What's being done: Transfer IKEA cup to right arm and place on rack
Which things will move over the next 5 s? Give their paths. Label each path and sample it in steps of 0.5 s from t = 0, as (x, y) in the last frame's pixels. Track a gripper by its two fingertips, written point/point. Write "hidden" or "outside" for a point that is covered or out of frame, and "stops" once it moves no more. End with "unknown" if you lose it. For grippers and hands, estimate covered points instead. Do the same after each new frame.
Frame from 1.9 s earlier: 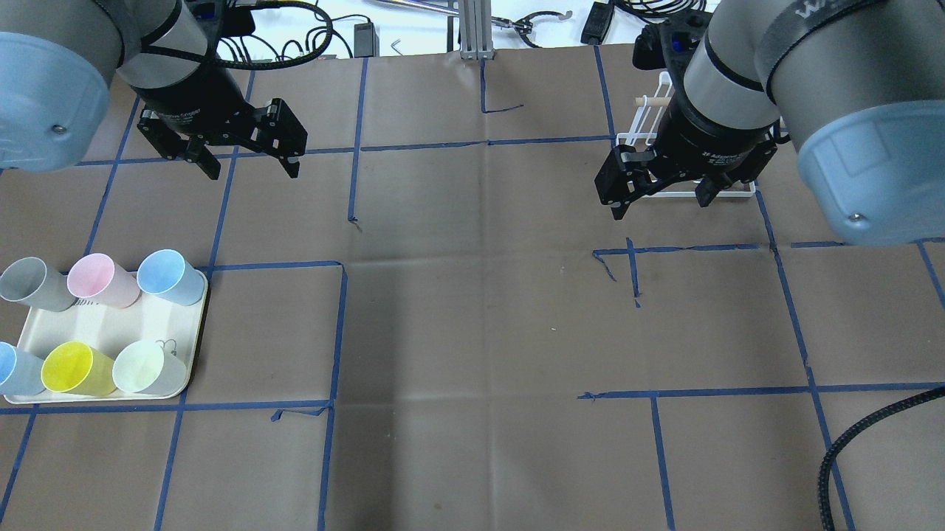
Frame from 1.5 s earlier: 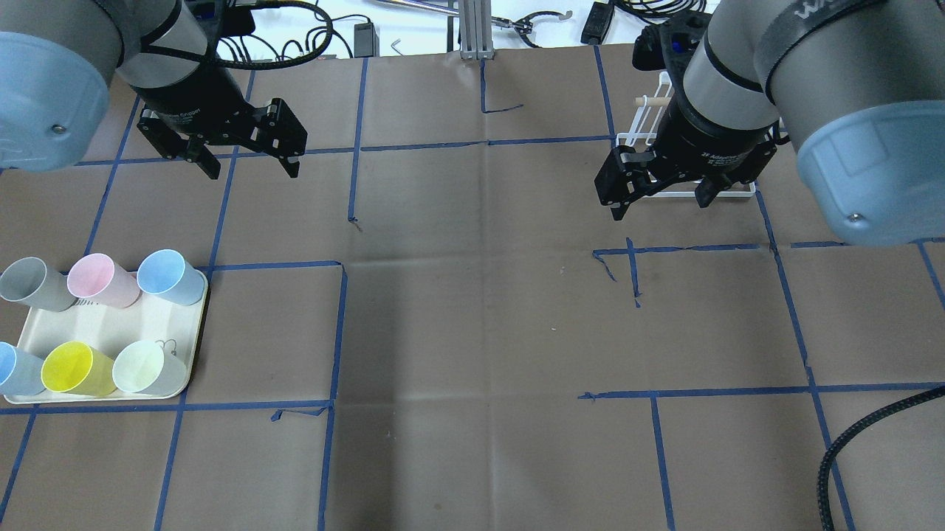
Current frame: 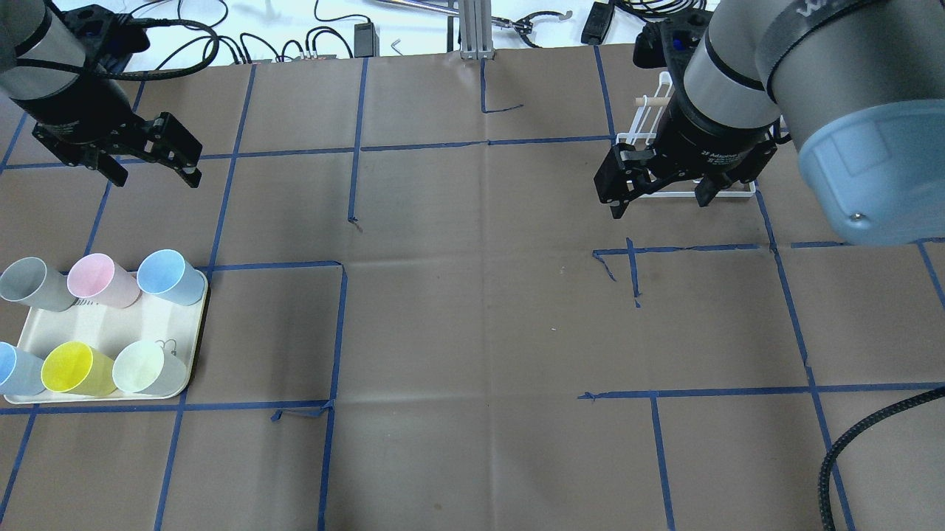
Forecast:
light blue cup: (171, 277) (171, 277) (171, 277) (171, 277) (171, 277) (171, 277) (170, 278) (165, 279) (140, 259) (111, 227) (81, 177)
robot's left gripper: (126, 182)/(194, 182) (110, 198)/(173, 202) (120, 229)/(179, 231) (139, 244)/(193, 247) (150, 256)/(203, 257) (160, 278)/(210, 278) (159, 280)/(206, 280) (167, 280)/(188, 281) (159, 270)/(161, 270) (126, 225)/(128, 225) (89, 171)/(91, 171)
robot's right gripper: (616, 212)/(694, 202) (616, 209)/(693, 199) (615, 207)/(693, 197) (611, 207)/(688, 198) (577, 175)/(650, 173) (523, 142)/(587, 167) (502, 133)/(552, 179) (493, 149)/(530, 202) (492, 128)/(516, 186) (495, 123)/(511, 181) (515, 123)/(524, 181)

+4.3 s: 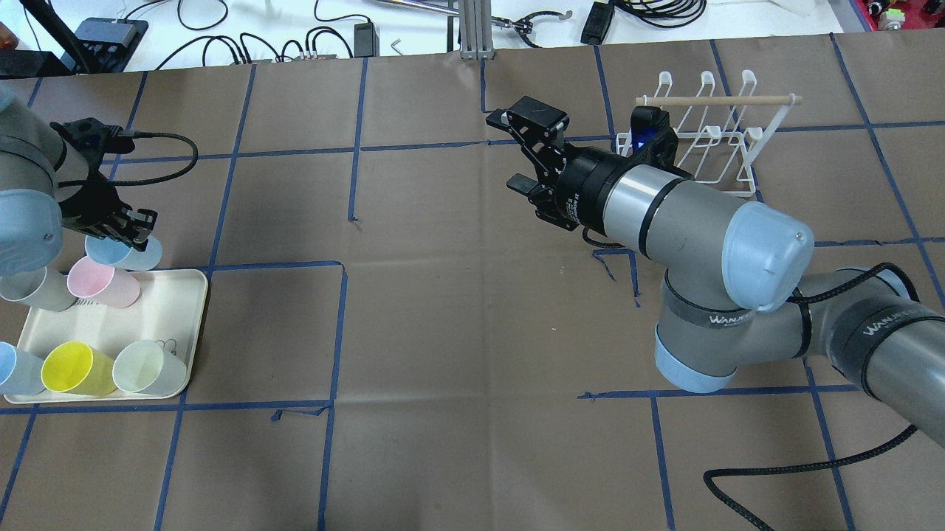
light blue cup: (123, 245) (92, 195) (107, 142) (167, 84) (246, 46) (317, 48) (374, 76) (424, 94) (452, 106) (463, 118) (465, 119)
robot's left gripper: (140, 244)/(141, 244) (96, 189)/(98, 189) (121, 142)/(123, 142) (171, 82)/(172, 81) (244, 39)/(245, 39) (324, 68)/(325, 68) (373, 106)/(374, 108) (425, 121)/(426, 123) (453, 134)/(454, 135) (460, 148)/(461, 150) (461, 150)/(462, 151)
robot's right gripper: (493, 119)/(510, 178) (509, 125)/(520, 183) (518, 120)/(527, 179) (521, 114)/(529, 173) (522, 115)/(530, 174) (524, 113)/(532, 172) (528, 109)/(535, 169) (539, 106)/(531, 172) (539, 91)/(531, 159) (528, 78)/(527, 145) (507, 93)/(510, 156)

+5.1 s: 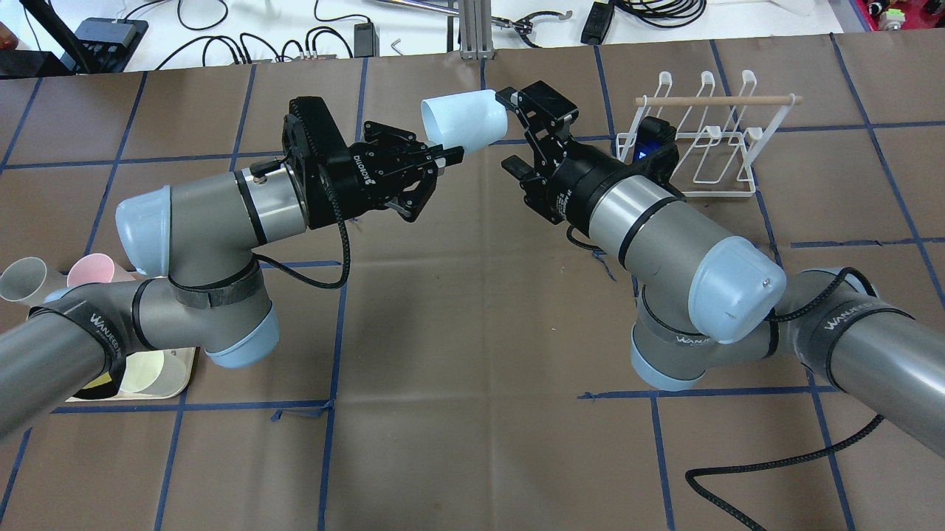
light blue cup: (465, 119) (464, 119) (464, 119) (464, 119) (464, 118) (463, 118) (462, 117) (461, 117) (461, 115) (473, 93) (524, 58)
robot's left gripper: (461, 150)/(462, 151) (461, 149)/(462, 150) (460, 148)/(461, 150) (460, 148)/(461, 149) (461, 148)/(461, 149) (460, 147)/(461, 148) (460, 146)/(461, 148) (452, 135)/(461, 148) (425, 115)/(462, 169) (396, 117)/(437, 164) (328, 116)/(378, 150)
robot's right gripper: (503, 94)/(507, 157) (491, 95)/(497, 156) (486, 88)/(492, 149) (479, 80)/(485, 140) (473, 74)/(480, 135) (469, 77)/(476, 134) (467, 80)/(472, 125) (466, 80)/(472, 125) (466, 80)/(472, 125) (476, 55)/(480, 101) (536, 10)/(537, 58)

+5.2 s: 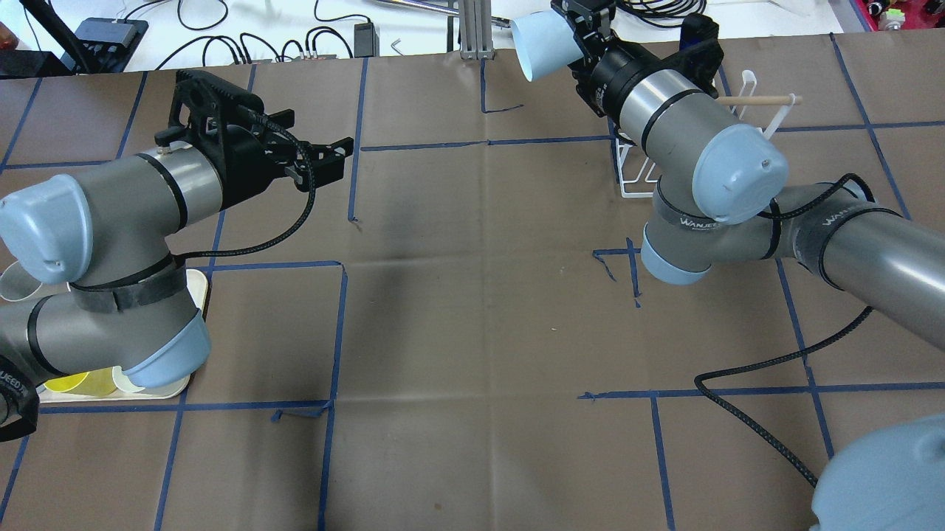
light blue cup: (551, 43) (601, 49) (645, 47) (678, 37) (680, 36) (675, 48) (669, 58) (663, 86) (661, 101) stops
robot's left gripper: (296, 117)/(350, 142) (230, 109)/(290, 121) (184, 148)/(254, 144) (165, 176)/(240, 174) (143, 225)/(215, 223) (85, 278)/(154, 274) (57, 327)/(122, 322) (94, 349)/(155, 345) (125, 366)/(183, 358) (131, 363)/(188, 356) (136, 366)/(180, 360)
robot's right gripper: (559, 3)/(565, 48) (600, 14)/(627, 39) (634, 30)/(673, 35) (658, 15)/(701, 7) (665, 15)/(707, 8) (655, 31)/(695, 24) (648, 40)/(687, 33) (646, 46)/(687, 40) (643, 44)/(699, 36) (649, 7)/outside outside

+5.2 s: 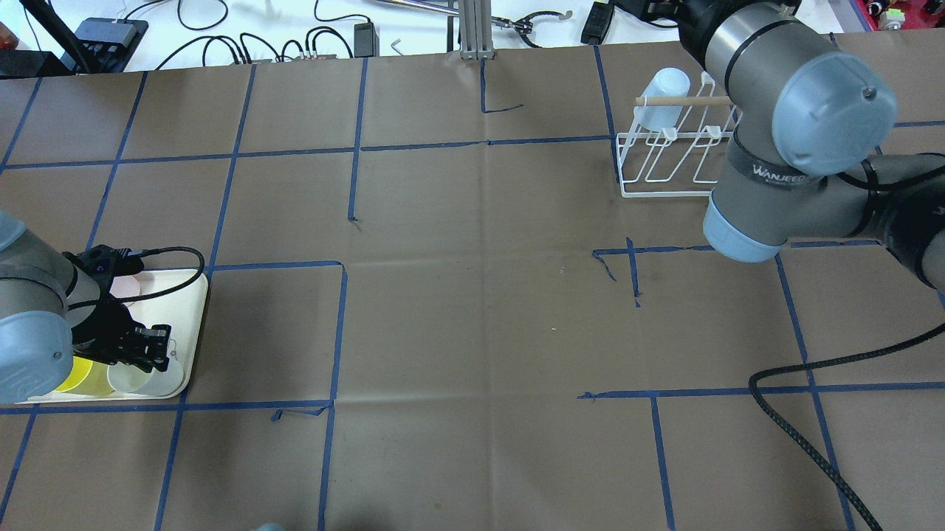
off-white cup: (145, 367) (133, 356) (96, 288) (56, 214) (128, 147) (201, 80) (264, 63) (327, 49) (378, 69) (427, 96) (463, 109)
robot's left gripper: (147, 366)/(170, 364) (152, 357)/(153, 357) (116, 285)/(118, 285) (74, 203)/(76, 203) (130, 141)/(132, 141) (202, 77)/(203, 77) (266, 52)/(267, 53) (321, 59)/(322, 60) (362, 98)/(362, 99) (420, 126)/(420, 127) (454, 138)/(454, 140)
robot's right gripper: outside (609, 3)/(654, 48) (583, 37)/(601, 96) (581, 49)/(581, 110) (578, 52)/(575, 114) (577, 52)/(574, 114) (577, 52)/(574, 114) (576, 54)/(573, 116) (569, 63)/(568, 124) (555, 72)/(556, 133) (547, 77)/(549, 138)

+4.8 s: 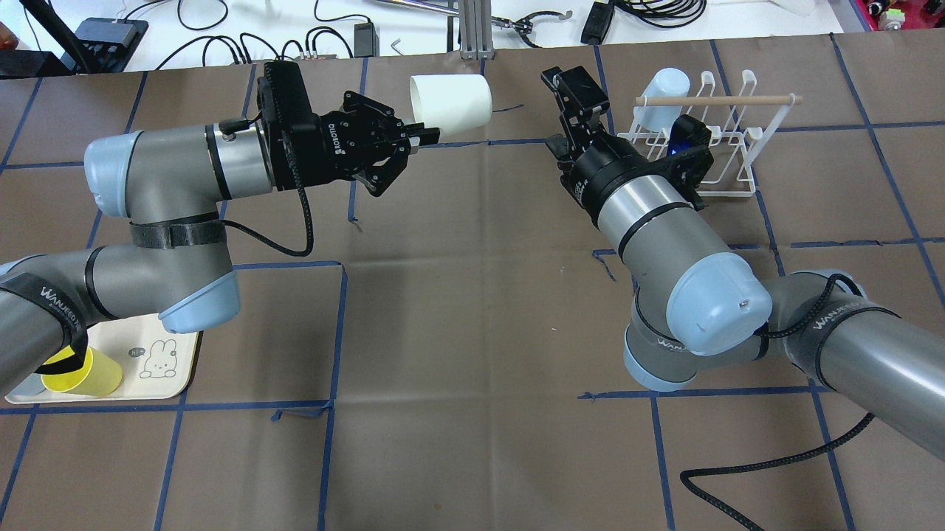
off-white cup: (450, 105) (474, 114) stops
robot's left gripper: (438, 132)/(439, 133) (461, 142)/(462, 143) (463, 143)/(464, 144) (463, 142)/(463, 143) (463, 141)/(463, 142) (463, 141)/(464, 142) (463, 140)/(463, 142) (463, 140)/(463, 141) (463, 139)/(463, 141) (462, 137)/(464, 142) (450, 117)/(466, 160)
robot's right gripper: (550, 74)/(552, 135) (536, 85)/(541, 145) (530, 85)/(528, 147) (530, 63)/(524, 127) (521, 64)/(516, 128) (505, 69)/(501, 134) (493, 62)/(489, 127) (489, 57)/(486, 123) (486, 60)/(484, 119) (482, 67)/(481, 109) (482, 67)/(481, 109)

